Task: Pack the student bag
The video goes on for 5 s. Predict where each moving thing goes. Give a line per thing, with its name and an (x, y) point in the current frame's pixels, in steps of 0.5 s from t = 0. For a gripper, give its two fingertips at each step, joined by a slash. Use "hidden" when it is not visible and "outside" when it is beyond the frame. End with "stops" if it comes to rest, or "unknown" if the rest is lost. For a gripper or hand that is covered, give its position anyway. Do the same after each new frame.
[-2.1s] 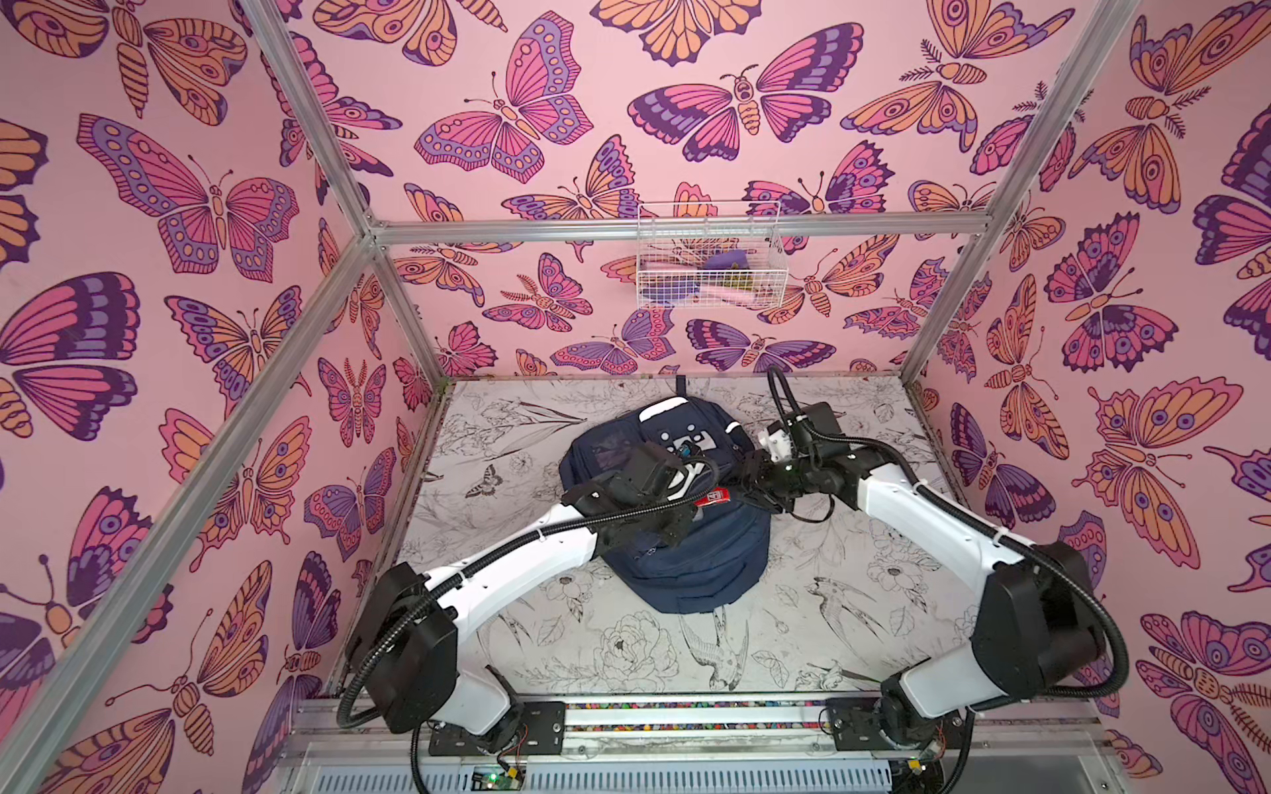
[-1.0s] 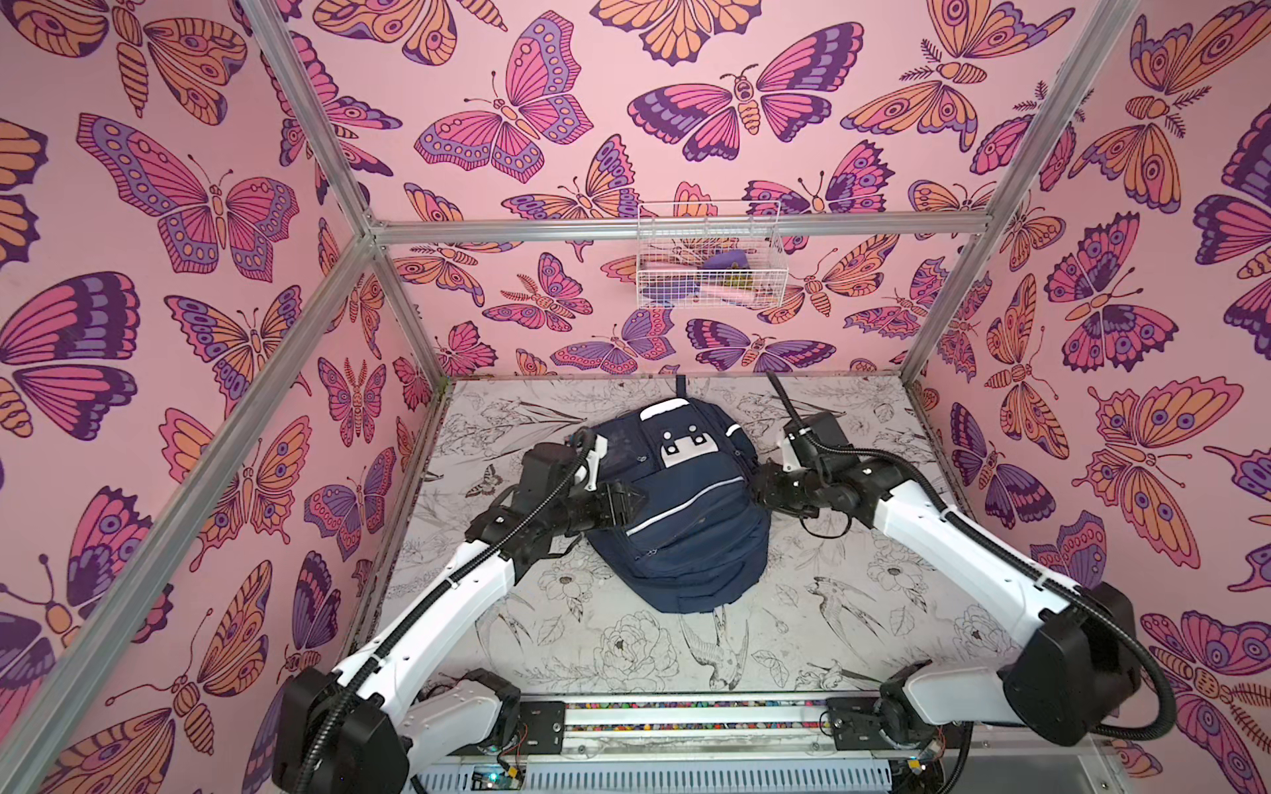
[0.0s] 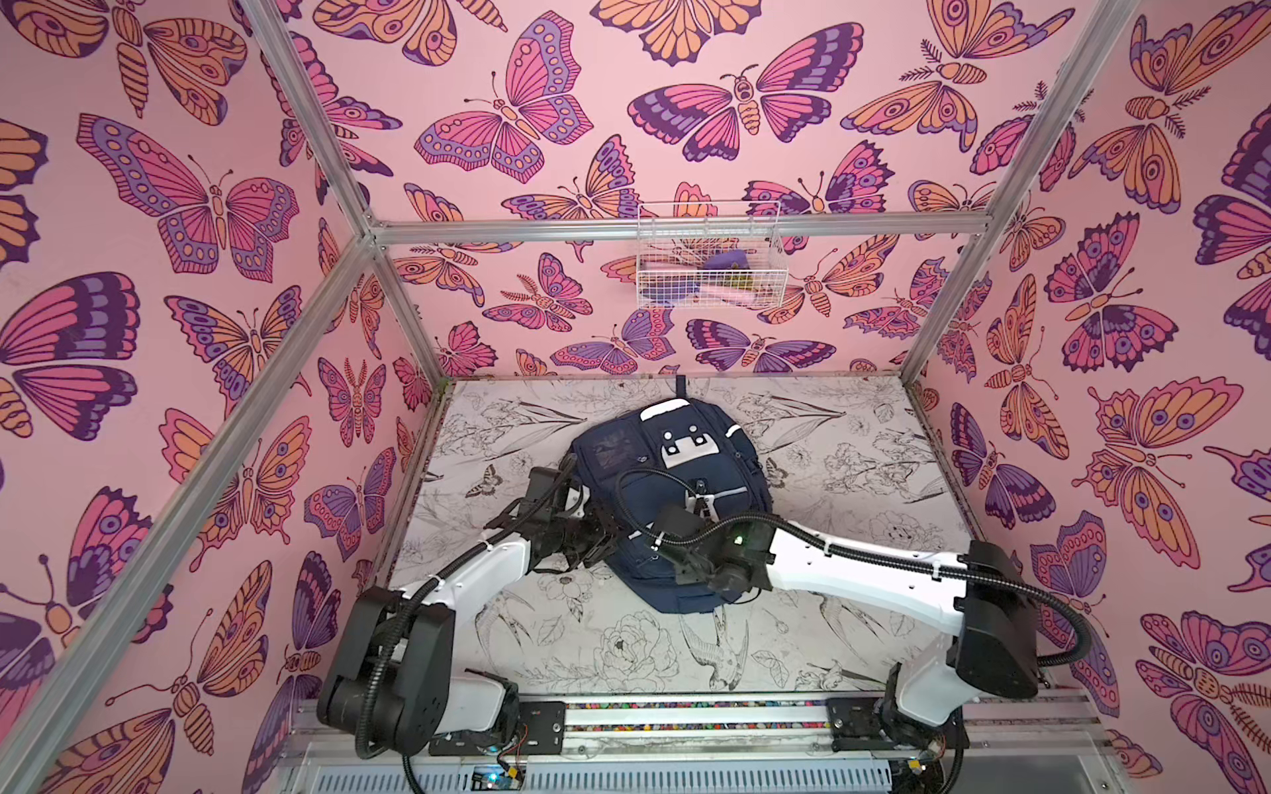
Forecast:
robot's left gripper: (616, 546)/(631, 531) (636, 537)/(641, 529) (649, 521)/(650, 519) (652, 519)/(653, 517) (653, 522)/(654, 519) (633, 518)/(634, 516) (596, 514)/(607, 499) (642, 517)/(664, 512) (653, 520)/(679, 535) (663, 526)/(687, 546) (664, 533)/(675, 544)
robot's right gripper: (686, 552)/(711, 549) (659, 563)/(683, 560) (656, 559)/(679, 557) (666, 551)/(673, 551) (692, 554)/(693, 554) (757, 532)/(758, 532) (718, 541)/(720, 541) (707, 547)/(709, 547) stops

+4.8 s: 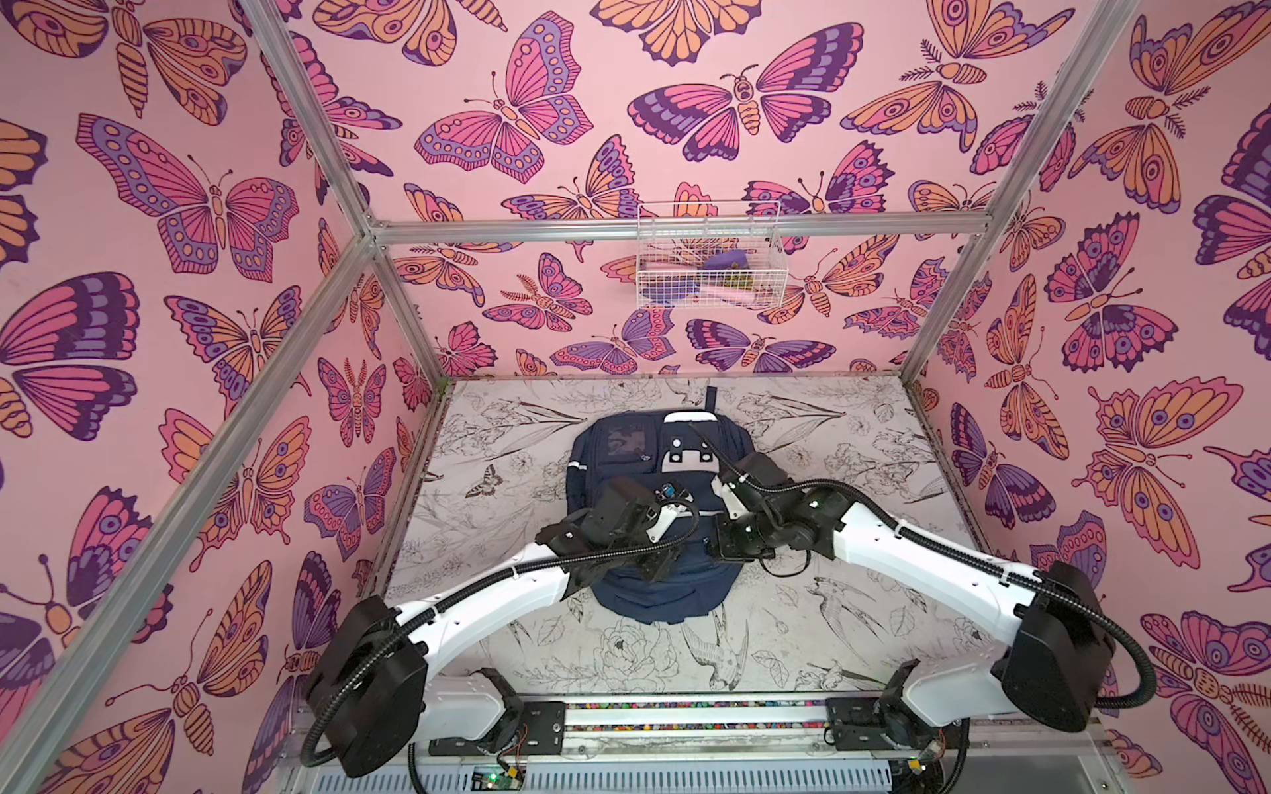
robot's left gripper: (663, 532)/(683, 552) (670, 536)/(670, 537) (675, 538)/(676, 539) (676, 541)/(676, 543) (689, 542)/(690, 543) (691, 543)/(692, 544) (681, 552)/(684, 556) (650, 439)/(699, 468) (464, 488)/(515, 476) (430, 505)/(477, 486) (394, 533)/(441, 505)
robot's right gripper: (707, 551)/(708, 551) (712, 545)/(713, 545) (743, 517)/(744, 517) (741, 513)/(742, 513) (754, 514)/(756, 515) (761, 516)/(762, 516) (765, 502)/(785, 507) (805, 438)/(836, 443) (865, 500)/(912, 513) (845, 490)/(894, 500) (832, 482)/(880, 488)

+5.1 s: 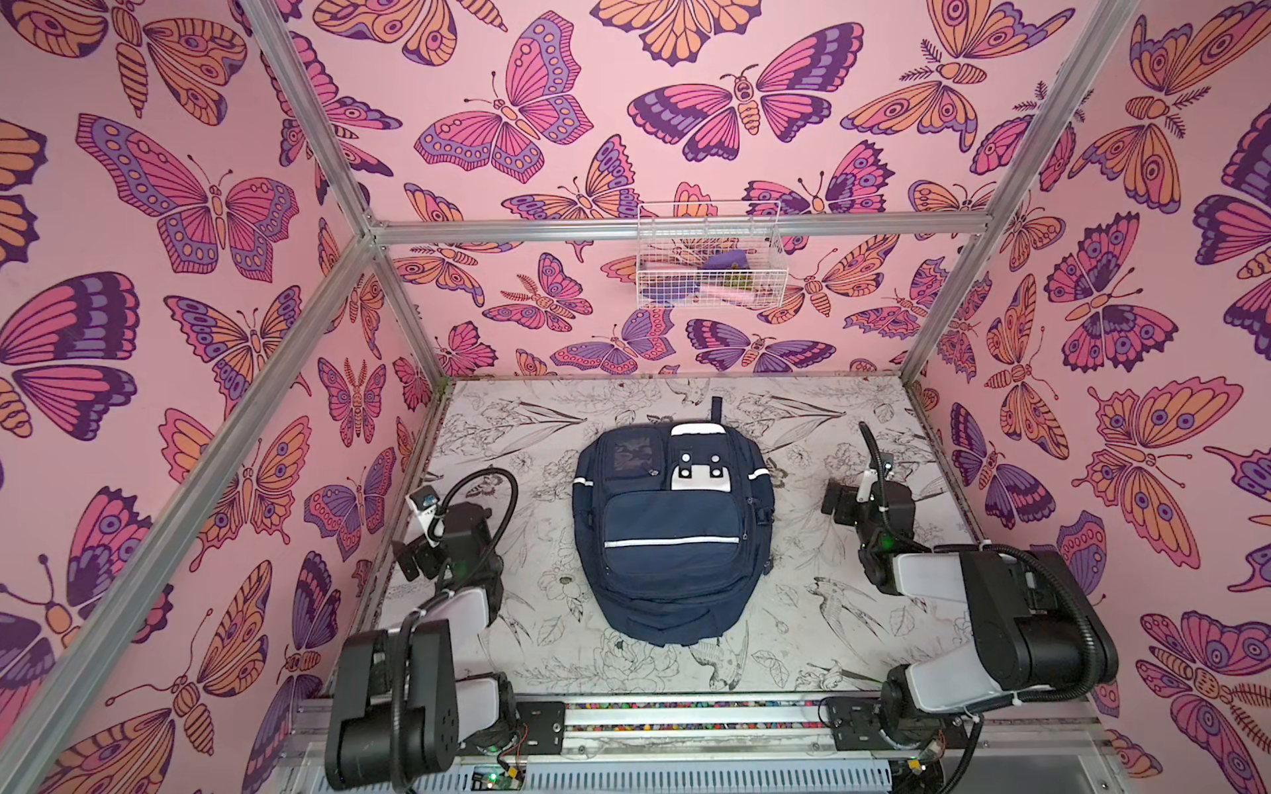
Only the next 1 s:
robot's left gripper: (394, 539)/(440, 509) (418, 523)/(463, 497) (489, 490)/(536, 485)

